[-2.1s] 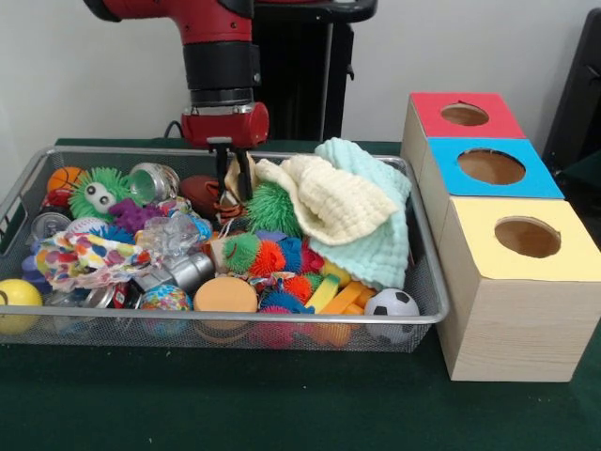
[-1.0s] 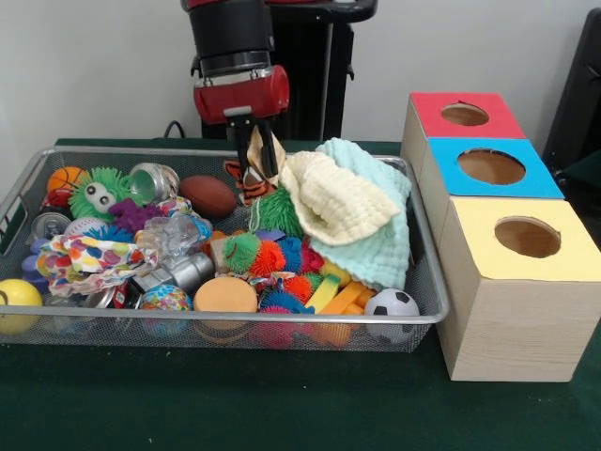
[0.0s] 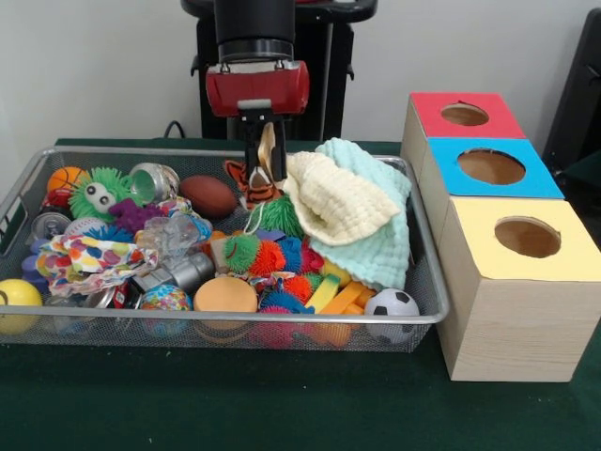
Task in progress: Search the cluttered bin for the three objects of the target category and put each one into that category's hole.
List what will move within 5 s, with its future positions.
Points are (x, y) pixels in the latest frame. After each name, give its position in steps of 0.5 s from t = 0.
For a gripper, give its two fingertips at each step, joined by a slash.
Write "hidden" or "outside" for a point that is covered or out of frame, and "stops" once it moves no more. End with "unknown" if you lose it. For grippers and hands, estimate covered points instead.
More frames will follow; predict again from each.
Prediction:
orange striped plush tiger: (253, 185) (264, 195) (278, 191) (279, 186) (267, 186) (243, 199) (224, 213) stops
square wooden block: (268, 150) (280, 166) (294, 167) (296, 166) (291, 171) (277, 180) (269, 190) (269, 190) (268, 192) (259, 191) (260, 193)
gripper: (270, 181)/(261, 182) (282, 193)/(273, 193) (295, 186)/(287, 185) (297, 182)/(265, 179) (294, 180)/(262, 178) (263, 174)/(230, 172) (242, 168)/(210, 167) (278, 173)/(245, 173) (297, 186)/(266, 187) (270, 180)/(239, 180) (231, 160)/(199, 157)

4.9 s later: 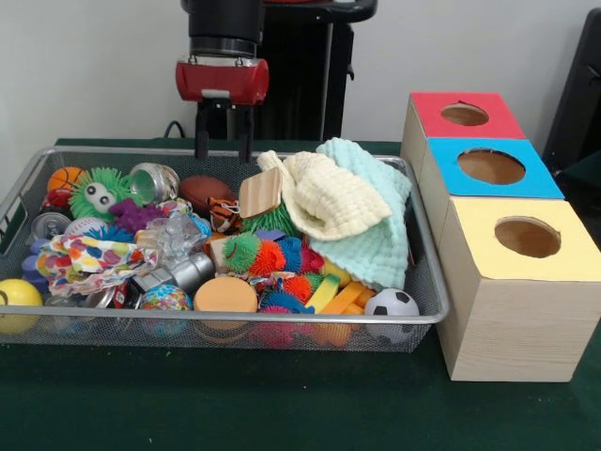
gripper: (237, 164)/(205, 161) (224, 154)/(191, 151) (242, 170)/(211, 168) (263, 182)/(234, 180) (246, 186)/(217, 183) (221, 191)/(190, 186) (211, 192)/(181, 187) (195, 198)/(167, 194) (210, 210)/(182, 207) (225, 216)/(196, 215) (231, 217)/(202, 216)

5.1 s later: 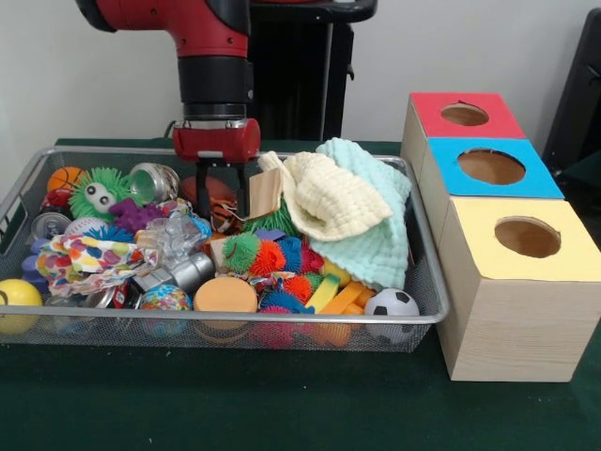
orange striped plush tiger: (224, 215) (231, 213) (226, 212) (221, 209) (217, 207) (209, 206) (199, 199) (203, 171) (226, 133) (280, 105) (363, 93)
square wooden block: (263, 194) (266, 190) (261, 193) (253, 197) (247, 205) (240, 208) (231, 210) (235, 225) stops
gripper: (235, 217)/(206, 216) (252, 213)/(222, 212) (235, 211)/(205, 208) (228, 203)/(199, 197) (212, 197)/(211, 197) (194, 196)/(194, 196) (181, 195)/(181, 195) (186, 156)/(186, 156) (218, 108)/(218, 108) (254, 86)/(254, 86) (352, 73)/(352, 73)

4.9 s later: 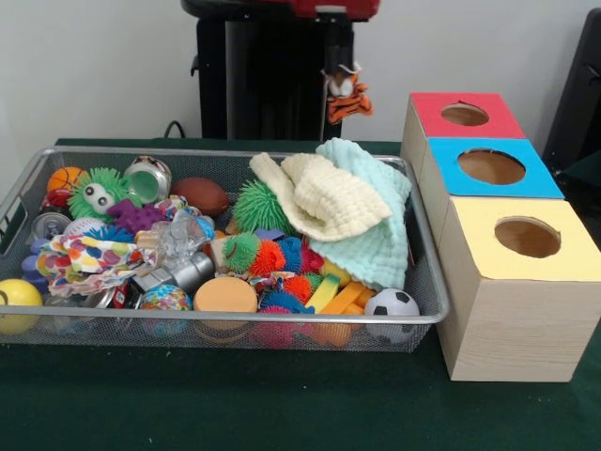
orange striped plush tiger: (347, 95) (428, 87) (451, 88) (447, 91) (446, 90) (448, 87) (447, 87) (449, 87) (452, 84) (454, 86) (456, 90)
gripper: (298, 78)/(298, 78) (393, 69)/(393, 69) (441, 63)/(441, 63) (426, 77)/(426, 77) (423, 77)/(423, 77) (430, 68)/(430, 68) (428, 65)/(428, 65) (429, 65)/(429, 65) (439, 59)/(439, 59) (442, 54)/(442, 54) (450, 55)/(450, 55)

